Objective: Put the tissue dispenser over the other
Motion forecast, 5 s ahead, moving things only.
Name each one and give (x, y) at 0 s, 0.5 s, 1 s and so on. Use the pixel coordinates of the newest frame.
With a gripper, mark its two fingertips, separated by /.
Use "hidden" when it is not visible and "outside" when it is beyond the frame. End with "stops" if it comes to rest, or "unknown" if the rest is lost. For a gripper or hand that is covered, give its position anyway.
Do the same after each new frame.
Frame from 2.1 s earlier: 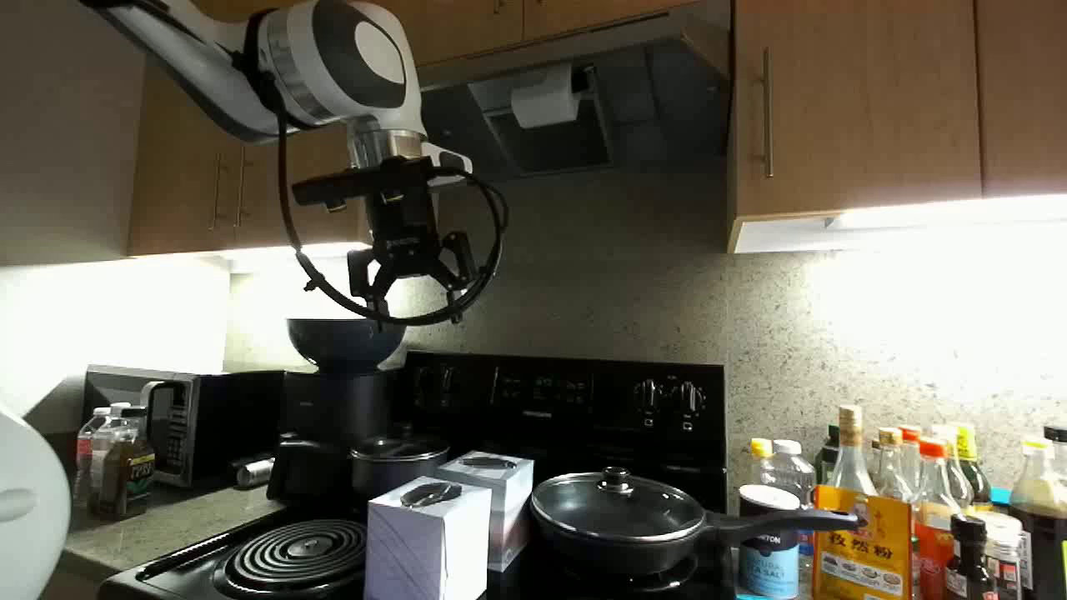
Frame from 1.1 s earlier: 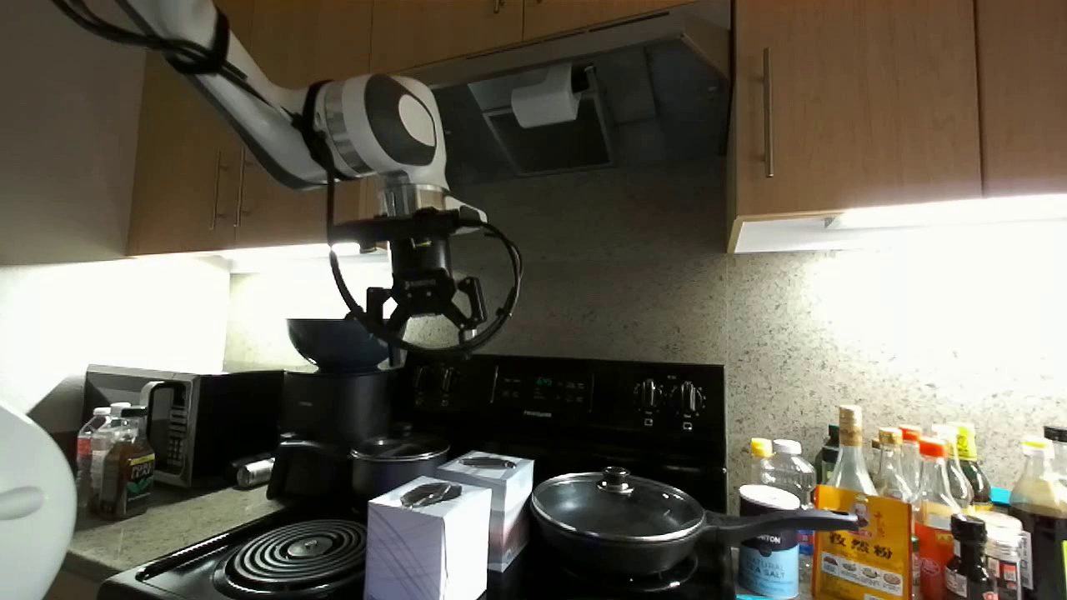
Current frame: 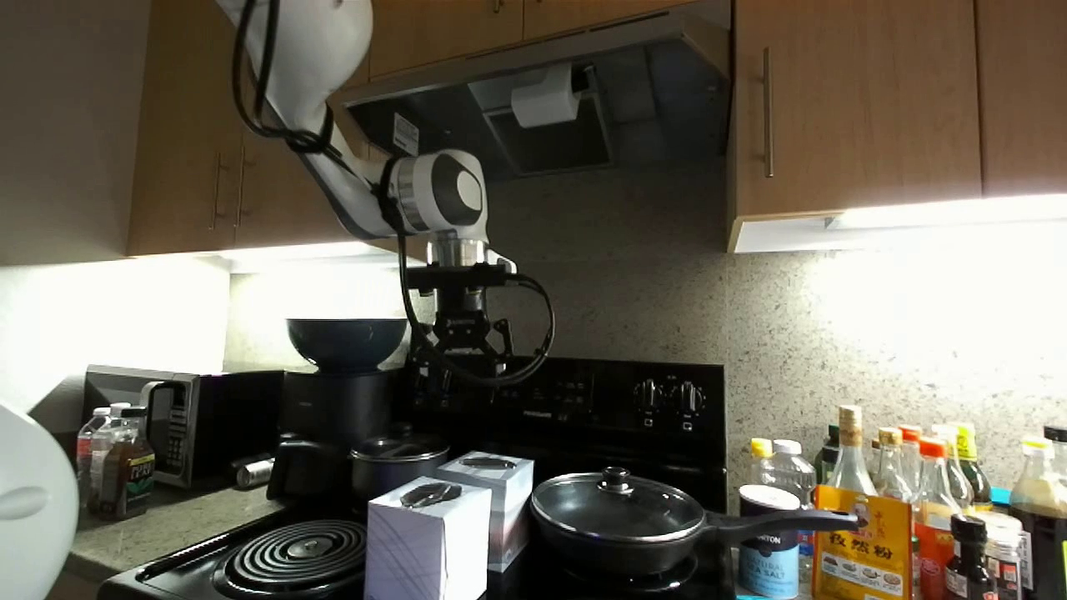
gripper: (494, 389)/(436, 392) (501, 406)/(447, 409) (498, 434)/(443, 434) (494, 469)/(440, 468) (483, 470)/(443, 470) (473, 465)/(460, 465) (480, 455)/(476, 455) (484, 449)/(455, 449) (484, 466)/(432, 466) (480, 471)/(449, 471) (474, 461)/(458, 461)

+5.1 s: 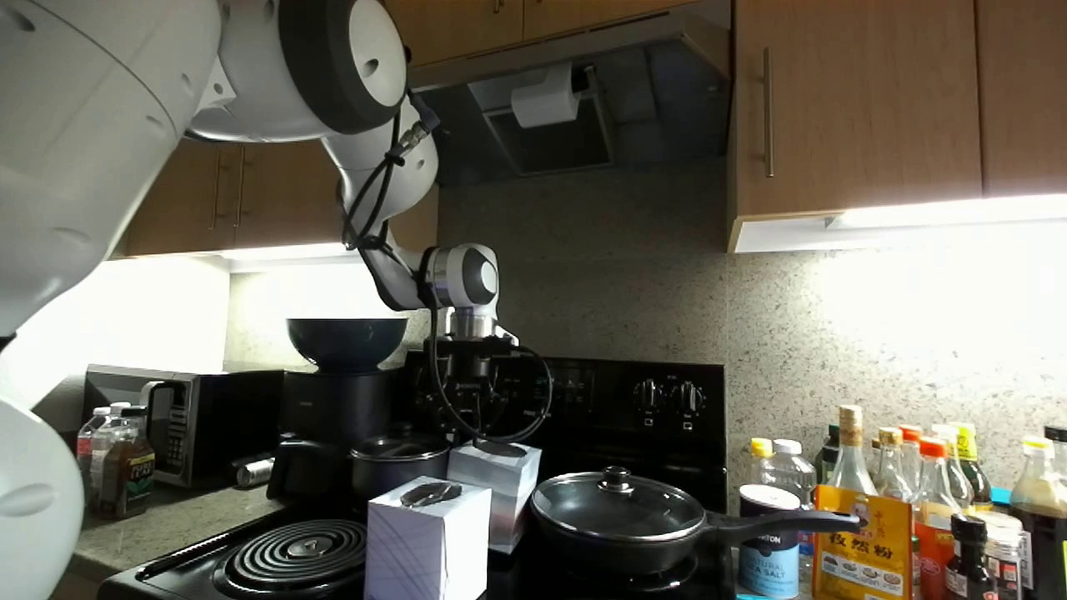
grey and pink patterned tissue box: (492, 495) (497, 428) (468, 389) (439, 388) (430, 398) (424, 414) (426, 427) (433, 441) stops
gripper: (474, 457)/(458, 457) (481, 394)/(465, 398) (454, 351)/(438, 356) (412, 349)/(395, 352) (406, 365)/(389, 367) (402, 372)/(385, 374) (406, 384)/(388, 385) (414, 394)/(396, 394) (410, 401)/(392, 401) (413, 401)/(389, 401) (428, 396)/(375, 396)

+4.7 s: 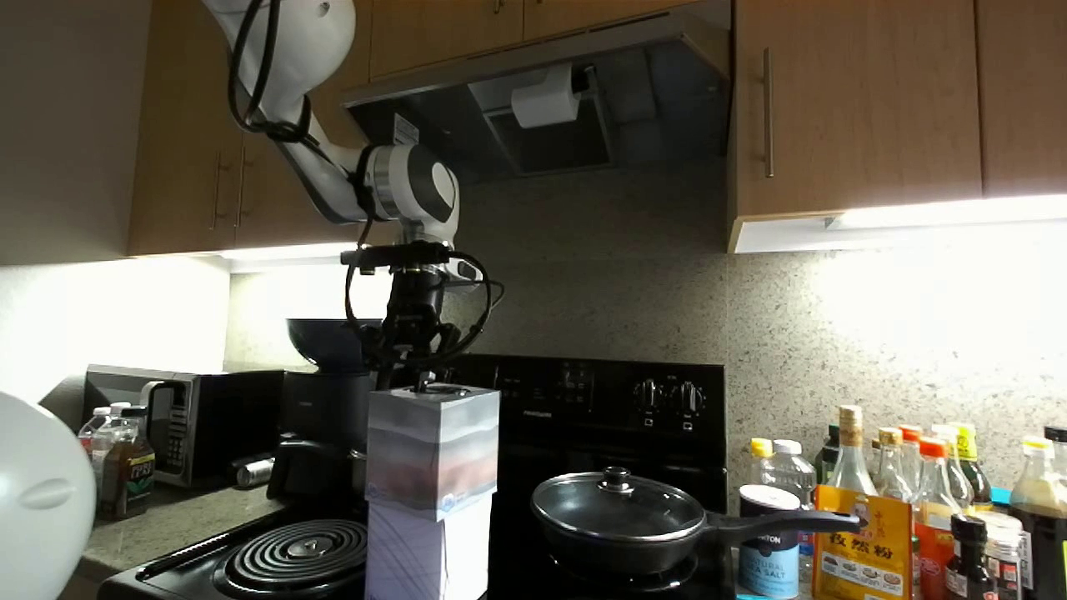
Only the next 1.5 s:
gripper: (418, 400)/(384, 401) (431, 393)/(372, 394) (439, 358)/(380, 367) (437, 325)/(381, 339)

